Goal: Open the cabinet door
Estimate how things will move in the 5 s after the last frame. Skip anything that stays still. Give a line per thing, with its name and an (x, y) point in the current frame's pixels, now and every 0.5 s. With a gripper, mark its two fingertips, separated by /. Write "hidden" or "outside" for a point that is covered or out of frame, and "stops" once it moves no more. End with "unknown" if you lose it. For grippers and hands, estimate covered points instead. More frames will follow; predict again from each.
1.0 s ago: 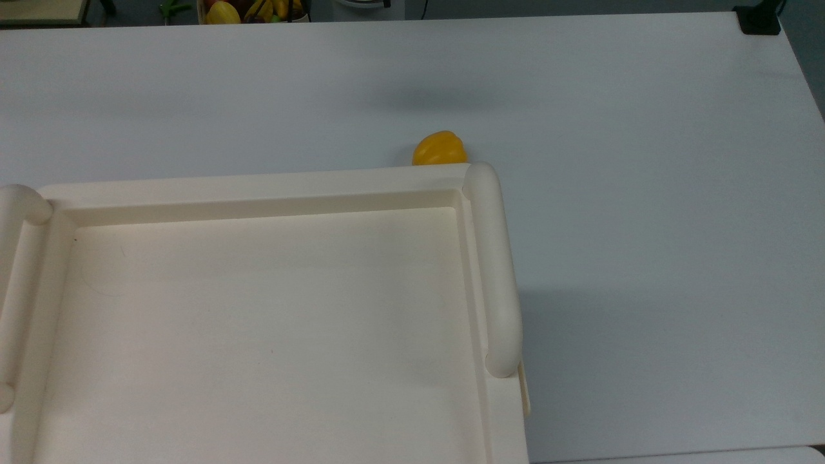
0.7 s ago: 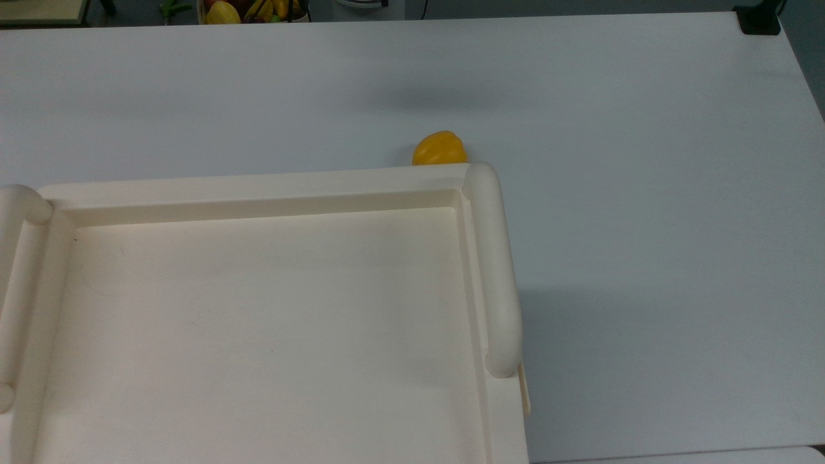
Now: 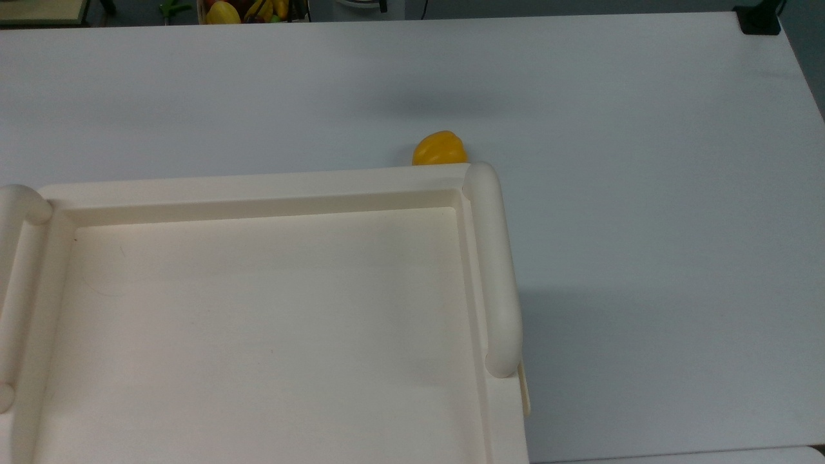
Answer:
cream cabinet door: hidden hidden hidden hidden hidden hidden hidden (291, 212) (274, 169) (199, 130) (125, 126)
gripper: (308, 16)/(383, 9) (302, 66)/(381, 59) (351, 142)/(411, 134) (371, 206)/(428, 199) (383, 224)/(434, 218) (395, 234)/(427, 230) (405, 233)/(418, 231) (393, 185)/(406, 183) (352, 118)/(364, 117) (229, 37)/(287, 42) outside/(234, 3)

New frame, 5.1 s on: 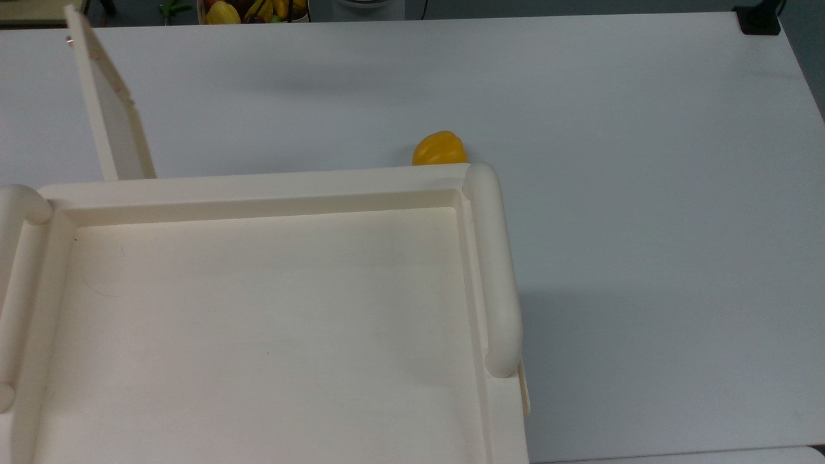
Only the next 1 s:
gripper: outside outside (310, 4)/outside

